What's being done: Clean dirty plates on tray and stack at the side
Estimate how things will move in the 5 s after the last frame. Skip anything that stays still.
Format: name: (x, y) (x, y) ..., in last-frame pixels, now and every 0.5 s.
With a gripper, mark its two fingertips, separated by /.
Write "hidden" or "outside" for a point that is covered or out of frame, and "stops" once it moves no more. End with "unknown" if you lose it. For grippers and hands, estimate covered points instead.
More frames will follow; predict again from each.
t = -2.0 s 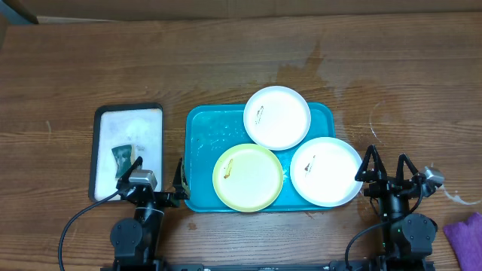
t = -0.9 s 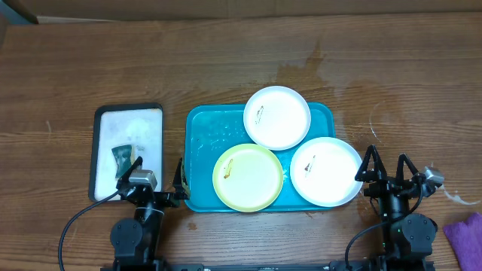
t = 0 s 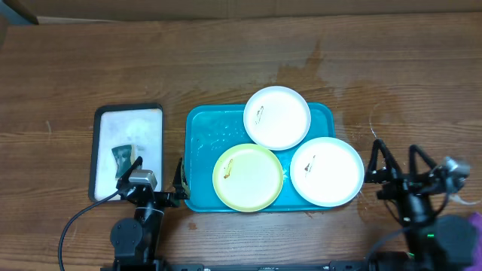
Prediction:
yellow plate: (248, 178) (248, 178) (248, 178) (248, 178) (248, 178) (248, 178) (244, 176) (232, 171) (227, 169) stops
robot's left gripper: (142, 159)/(180, 160) (142, 159)/(180, 160) (142, 159)/(180, 160) (142, 159)/(180, 160) (142, 159)/(180, 160) (142, 159)/(180, 160) (142, 159)/(180, 160) (142, 159)/(180, 160) (142, 159)/(180, 160) (142, 159)/(180, 160) (126, 167)/(166, 162)
robot's right gripper: (377, 141)/(411, 146) (368, 100)/(406, 113) (318, 138)/(330, 142) (253, 176)/(291, 179) (268, 185)/(284, 190) (276, 178)/(288, 185) (273, 184)/(281, 190) (265, 181)/(267, 182) (252, 176)/(266, 179) (253, 176)/(263, 179) (254, 178)/(259, 179)

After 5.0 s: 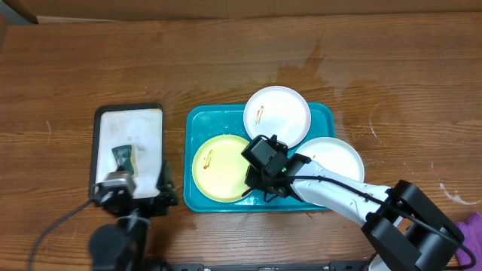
green and yellow sponge: (123, 160) (124, 162) (125, 163) (125, 163) (130, 159) (139, 153) (138, 153) (137, 153) (140, 152) stops
robot's left gripper: (126, 167)/(166, 162) (103, 165)/(150, 156) (102, 164)/(127, 154) (108, 160)/(131, 153) (124, 158)/(140, 155) (125, 145)/(147, 140) (130, 145)/(144, 142) (134, 160)/(146, 157) (126, 153)/(148, 147) (126, 152)/(148, 146) (130, 155)/(152, 148)

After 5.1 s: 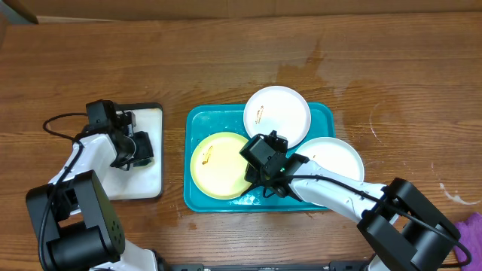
yellow plate: (224, 166) (223, 168) (222, 170) (222, 172) stops
green and yellow sponge: (142, 151) (130, 132) (129, 124) (134, 123) (139, 122) (171, 139) (209, 167) (209, 170) stops
robot's left gripper: (133, 153)/(149, 148) (136, 142)/(136, 141) (120, 119)/(121, 119) (122, 123)/(122, 123) (134, 123)/(134, 123) (182, 135)/(182, 135) (214, 168)/(215, 168) (213, 172)/(213, 172) (209, 168)/(210, 168) (202, 170)/(209, 173) (205, 170)/(205, 170)

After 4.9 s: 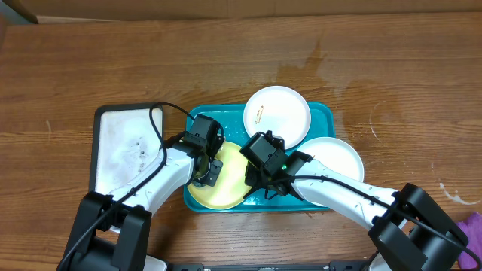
yellow plate: (219, 175) (217, 169) (215, 167) (215, 167) (215, 167) (215, 167) (219, 165) (222, 164) (223, 163) (223, 161) (225, 157)
robot's left gripper: (205, 172)/(205, 172) (203, 163)/(203, 163) (200, 162)/(200, 162) (200, 162)/(201, 162) (200, 162)/(201, 162) (202, 162)/(202, 162) (202, 156)/(203, 156) (203, 149)/(204, 150) (204, 145)/(206, 145) (206, 139)/(207, 139) (208, 130)/(208, 130)
robot's right gripper: (257, 175)/(257, 175) (256, 175)/(262, 176) (252, 173)/(256, 175) (247, 170)/(256, 173) (250, 173)/(254, 174) (253, 173)/(253, 173) (254, 172)/(254, 172) stops

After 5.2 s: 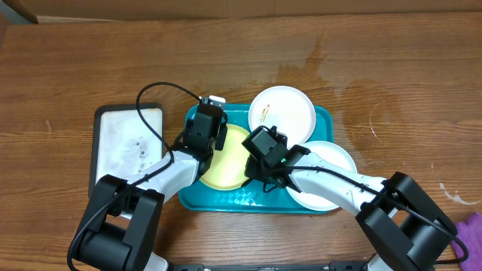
green and yellow sponge: hidden hidden hidden hidden hidden (188, 115) hidden (183, 120) (163, 139) (150, 152) (151, 154)
robot's left gripper: (208, 122)/(208, 122) (201, 107)/(201, 107) (224, 121)/(224, 121) (221, 133)/(221, 133) (197, 120)/(198, 120) (195, 134)/(195, 134) (208, 146)/(208, 146) (179, 118)/(179, 118) (140, 135)/(140, 135) (149, 152)/(150, 151) (139, 157)/(161, 153)
robot's right gripper: (257, 170)/(257, 170) (257, 171)/(257, 171) (257, 171)/(257, 171) (256, 171)/(256, 171) (256, 170)/(256, 170) (256, 171)/(256, 171) (256, 171)/(256, 171) (254, 171)/(259, 172) (249, 176)/(258, 178) (254, 174)/(254, 174) (257, 160)/(258, 160)

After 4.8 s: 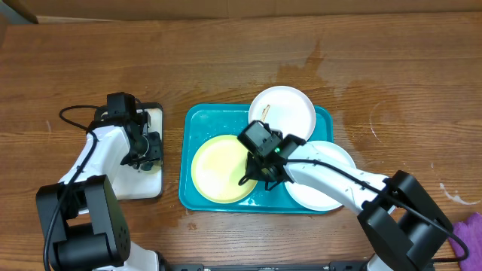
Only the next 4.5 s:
yellow plate: (225, 169) (221, 156) (230, 137) (230, 122) (230, 108) (221, 103) (208, 105) (219, 103) (225, 97) (212, 95)
robot's left gripper: (145, 156)/(156, 153) (135, 158)/(164, 152) (131, 150)/(163, 144) (121, 116)/(159, 110) (125, 112)/(164, 108) stops
robot's right gripper: (260, 171)/(260, 171) (256, 153)/(256, 153) (266, 133)/(266, 133) (269, 121)/(269, 121) (268, 96)/(268, 96) (259, 96)/(259, 96) (241, 98)/(241, 98) (255, 96)/(255, 96) (259, 92)/(259, 92) (246, 93)/(246, 93)

